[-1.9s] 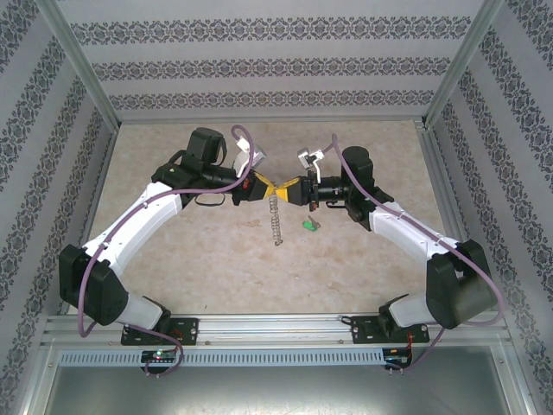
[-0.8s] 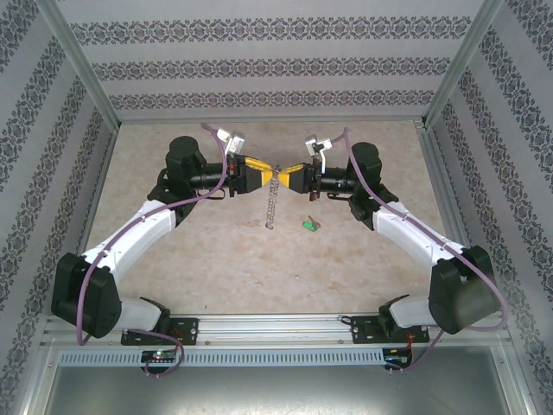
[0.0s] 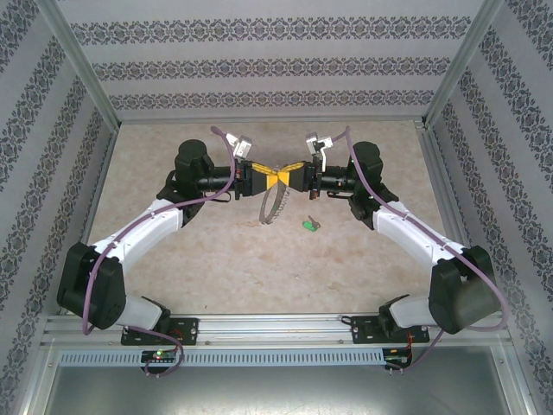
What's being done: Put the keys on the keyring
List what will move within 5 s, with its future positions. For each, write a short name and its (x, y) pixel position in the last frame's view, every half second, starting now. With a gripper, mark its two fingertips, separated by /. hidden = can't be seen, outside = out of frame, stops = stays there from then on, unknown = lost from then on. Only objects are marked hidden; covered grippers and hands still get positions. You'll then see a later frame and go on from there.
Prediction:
large metal keyring: (275, 195) (273, 199) (271, 203) (271, 207) (273, 209) (273, 209) (269, 211) (267, 212) (268, 211) (271, 211) (274, 210)
robot's left gripper: (276, 175)/(277, 179) (276, 173)/(276, 173) (274, 177)/(274, 177) (272, 187)/(272, 187) (273, 190)/(273, 190) stops
robot's right gripper: (278, 175)/(278, 175) (278, 175)/(278, 174) (291, 167)/(294, 162) (297, 178)/(300, 174) (291, 186)/(293, 183) (309, 193)/(320, 194) (310, 217)/(321, 218) (308, 222)/(316, 222) (312, 226)/(316, 226) (315, 222)/(316, 222) (316, 172)/(316, 172)

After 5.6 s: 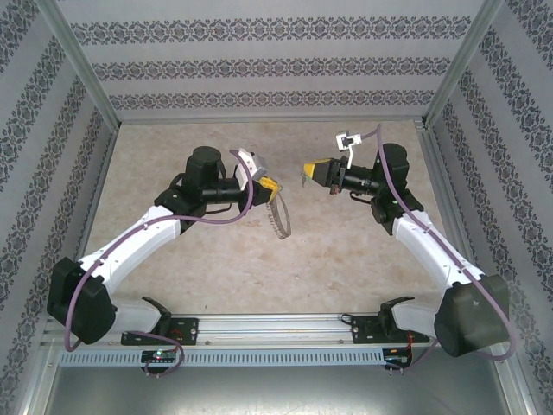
large metal keyring: (278, 210) (284, 209) (280, 207) (280, 207) (283, 207) (284, 208) (286, 210) stops
key with green tag: (303, 179) (290, 192) (286, 195) (287, 191) (289, 193) (290, 195) (291, 198) (293, 200) stops
robot's left gripper: (278, 189)/(278, 189) (283, 188)/(283, 188) (283, 188)/(283, 188) (283, 188)/(283, 188) (283, 189)/(283, 189) (285, 186)/(285, 186) (288, 189)/(288, 189) stops
robot's right gripper: (304, 167)/(304, 167) (289, 181)/(289, 181) (285, 183)/(285, 183) (287, 179)/(288, 179) (289, 186)/(289, 186) (295, 188)/(298, 185) (298, 178)/(300, 174) (293, 183)/(294, 178) (293, 187)/(294, 184) stops

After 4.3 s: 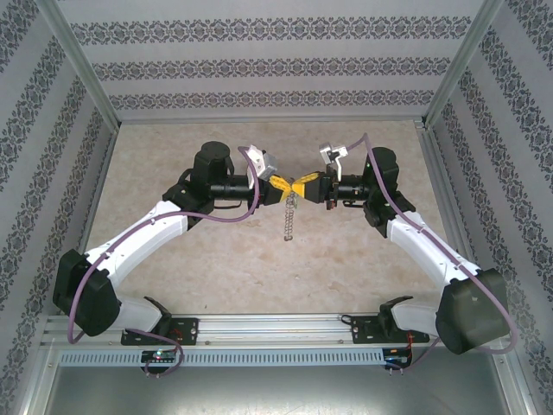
key with green tag: (295, 200) (294, 201) (294, 202) (292, 204) (291, 205) (289, 206) (288, 207) (287, 205) (286, 203) (289, 196) (289, 189)
robot's left gripper: (291, 190)/(291, 190) (290, 189)/(290, 189) (290, 188)/(290, 188) (288, 184)/(289, 189) (280, 173)/(282, 182) (279, 181)/(280, 190) (281, 183)/(282, 192) (281, 188)/(281, 195) (282, 192)/(282, 193) (284, 188)/(284, 189) (286, 176)/(286, 176)

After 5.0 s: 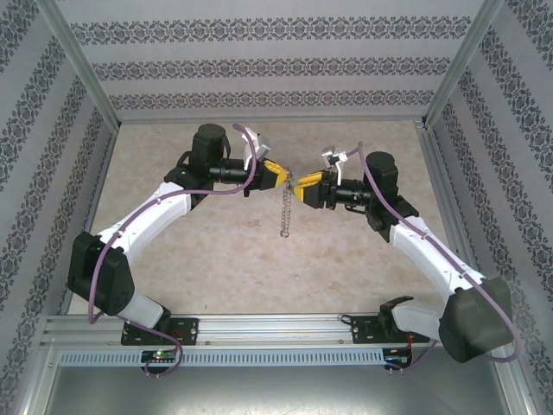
large metal keyring: (287, 203) (279, 201) (270, 200) (290, 202) (289, 197) (286, 205) (286, 194) (284, 185) (286, 189) (292, 199) (288, 198)
key with green tag: (289, 189) (284, 195) (278, 201) (296, 188) (289, 189) (289, 191) (287, 182) (289, 178) (292, 181) stops
robot's left gripper: (286, 176)/(286, 176) (288, 174)/(288, 174) (288, 177)/(288, 177) (289, 176)/(289, 176) (289, 175)/(289, 175) (290, 176)/(290, 176) (289, 175)/(289, 175) (273, 154)/(277, 165) (277, 165)/(279, 174) (283, 161)/(283, 169) (284, 166)/(283, 174)
robot's right gripper: (294, 190)/(298, 183) (289, 187)/(289, 187) (277, 197)/(278, 197) (303, 190)/(307, 184) (298, 181)/(301, 177) (292, 180)/(293, 176) (291, 178)/(291, 177) (290, 165)/(291, 164) (294, 167)/(294, 167) (292, 172)/(293, 171) (290, 173)/(290, 173)

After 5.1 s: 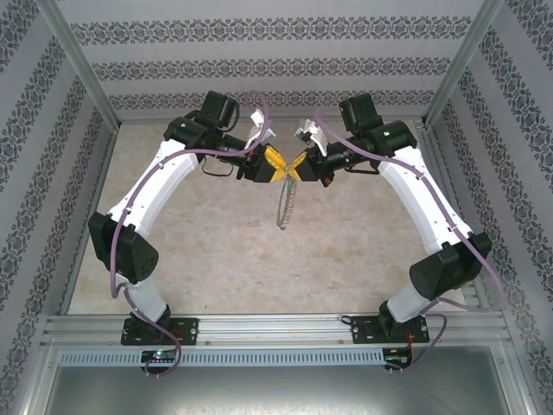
large metal keyring: (287, 197) (279, 192) (285, 193) (293, 193) (295, 191) (289, 185) (279, 188) (280, 190) (285, 191) (288, 188) (291, 186)
robot's left gripper: (284, 167)/(284, 175) (288, 171)/(288, 177) (288, 173)/(288, 173) (290, 172)/(290, 172) (290, 164)/(290, 164) stops
robot's right gripper: (290, 173)/(290, 173) (290, 172)/(290, 171) (289, 173)/(290, 169) (303, 173)/(309, 164) (294, 181)/(301, 173) (293, 175)/(298, 169) (289, 175)/(290, 175) (287, 182)/(292, 173) (306, 165)/(308, 161) (299, 164)/(300, 161) (295, 164)/(296, 161)

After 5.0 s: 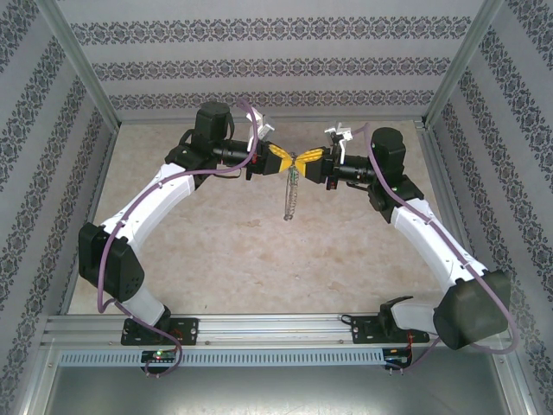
robot's left gripper: (291, 162)/(291, 162) (291, 162)/(291, 162) (290, 161)/(290, 161) (292, 164)/(292, 164) (292, 163)/(292, 163) (292, 164)/(292, 164) (292, 164)/(292, 164) (291, 163)/(292, 165) (281, 145)/(282, 155) (277, 160)/(278, 169) (278, 162)/(278, 171)
robot's right gripper: (295, 164)/(296, 161) (294, 165)/(295, 161) (292, 165)/(294, 159) (296, 160)/(299, 154) (295, 161)/(297, 157) (293, 163)/(294, 161) (293, 165)/(294, 162) (293, 164)/(294, 164) (292, 159)/(292, 158) (286, 169)/(287, 168) (288, 171)/(288, 171)

